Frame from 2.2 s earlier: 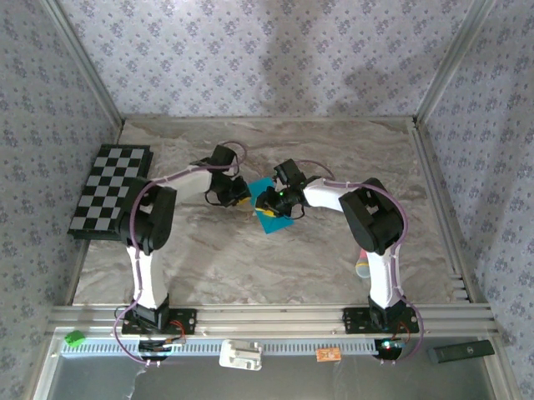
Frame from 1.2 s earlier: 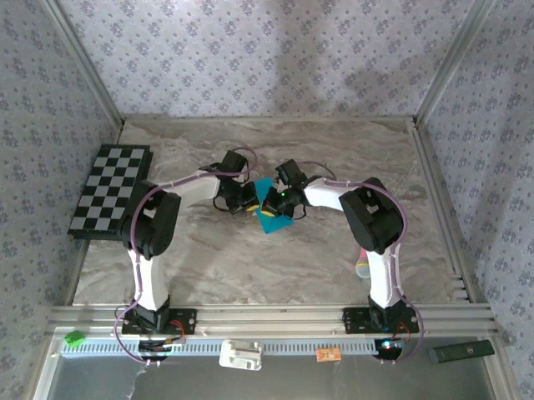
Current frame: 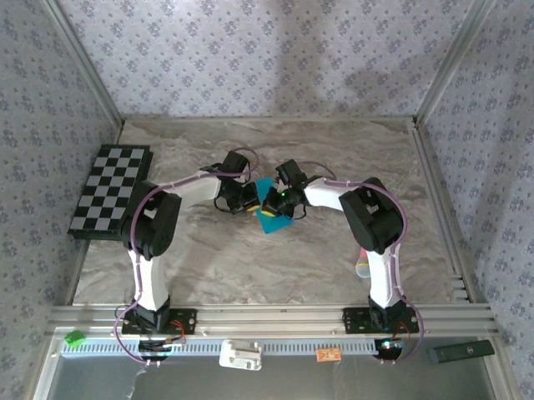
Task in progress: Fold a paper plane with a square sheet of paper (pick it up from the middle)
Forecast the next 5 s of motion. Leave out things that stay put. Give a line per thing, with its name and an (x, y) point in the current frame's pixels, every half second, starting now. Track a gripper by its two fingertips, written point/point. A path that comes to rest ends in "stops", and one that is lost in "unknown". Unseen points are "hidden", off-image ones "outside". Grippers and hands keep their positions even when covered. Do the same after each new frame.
robot's left gripper: (257, 207)/(257, 207) (259, 205)/(259, 205) (258, 209)/(258, 208) (257, 211)/(257, 211) (256, 211)/(256, 211) (255, 211)/(255, 211) (254, 208)/(254, 208) (256, 208)/(256, 208) (261, 213)/(261, 213) (262, 222)/(262, 222) (261, 224)/(261, 224)

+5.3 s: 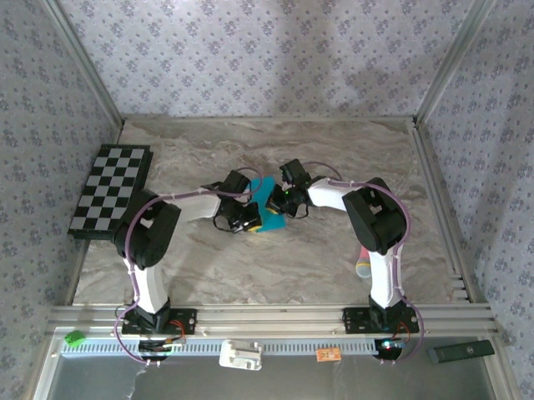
robot's left gripper: (259, 228)/(259, 228) (250, 231)/(250, 231) (255, 221)/(255, 221) (254, 222)/(254, 222) (252, 222)/(252, 222) (252, 222)/(253, 222) (255, 221)/(255, 221) (255, 225)/(255, 225) (254, 225)/(254, 225) (252, 224)/(252, 224) (253, 203)/(256, 201)
robot's right gripper: (269, 209)/(269, 209) (268, 208)/(268, 208) (268, 208)/(268, 208) (270, 206)/(270, 206) (263, 215)/(263, 215) (260, 215)/(260, 215) (260, 215)/(260, 215) (260, 214)/(260, 214) (267, 204)/(267, 204) (283, 186)/(285, 186) (274, 186)/(284, 191)

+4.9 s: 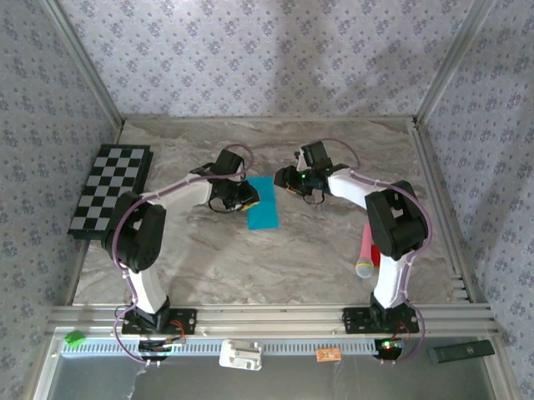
folded blue paper: (261, 202) (261, 202) (260, 202) (260, 202) (260, 202) (260, 202) (261, 202) (262, 202) (261, 202) (263, 200) (256, 183)
robot's left gripper: (252, 205)/(256, 202) (252, 206)/(252, 206) (249, 208)/(249, 208) (250, 208)/(250, 208) (250, 208)/(250, 208) (250, 208)/(250, 208) (250, 208)/(250, 208) (250, 208)/(250, 208) (250, 208)/(250, 208) (237, 202)/(243, 197) (235, 200)/(250, 181)
robot's right gripper: (276, 182)/(286, 187) (270, 195)/(278, 199) (267, 204)/(274, 207) (267, 203)/(273, 206) (270, 201)/(276, 204) (270, 201)/(274, 203) (270, 201)/(273, 203) (268, 199)/(271, 201) (264, 198)/(267, 200) (266, 200)/(266, 200) (264, 171)/(264, 171)

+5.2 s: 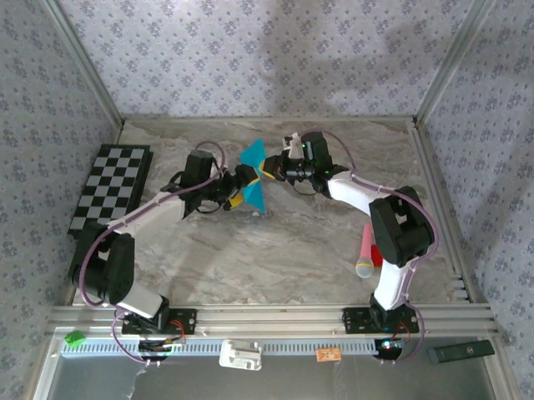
folded blue paper: (252, 175) (253, 173) (253, 172) (243, 180) (236, 191) (236, 198) (236, 198) (238, 199) (248, 204) (263, 211) (264, 211)
robot's left gripper: (244, 196)/(257, 178) (248, 185)/(255, 175) (247, 181)/(248, 180) (233, 179)/(234, 179) (235, 197)/(236, 198) (241, 209)/(254, 207) (188, 205)/(206, 190) (179, 215)/(198, 194) (192, 217)/(212, 198) (221, 223)/(239, 207) (237, 230)/(248, 220)
robot's right gripper: (261, 168)/(261, 168) (262, 167)/(262, 167) (262, 167)/(264, 170) (290, 167)/(304, 175) (317, 171)/(332, 181) (323, 176)/(338, 185) (250, 194)/(262, 196) (234, 208)/(245, 208) (261, 220)/(272, 216) (270, 206)/(279, 207) (271, 212)/(278, 213)

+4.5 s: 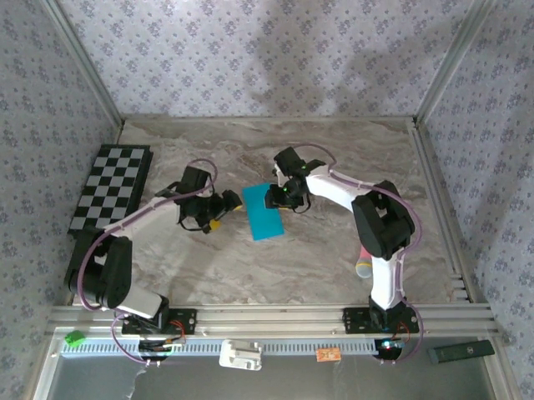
robot's left gripper: (221, 223)/(239, 207) (237, 229)/(247, 220) (244, 231)/(251, 224) (250, 227)/(256, 221) (249, 227)/(256, 221) (248, 228)/(254, 223) (251, 220)/(255, 215) (250, 217)/(253, 213) (253, 214)/(253, 214) stops
robot's right gripper: (270, 206)/(279, 207) (271, 212)/(279, 212) (273, 211)/(279, 212) (273, 211)/(279, 212) (273, 212)/(279, 212) (273, 212)/(279, 212) (273, 211)/(280, 212) (272, 211)/(279, 212) (271, 203)/(286, 203) (258, 224)/(273, 211) (259, 230)/(272, 215)

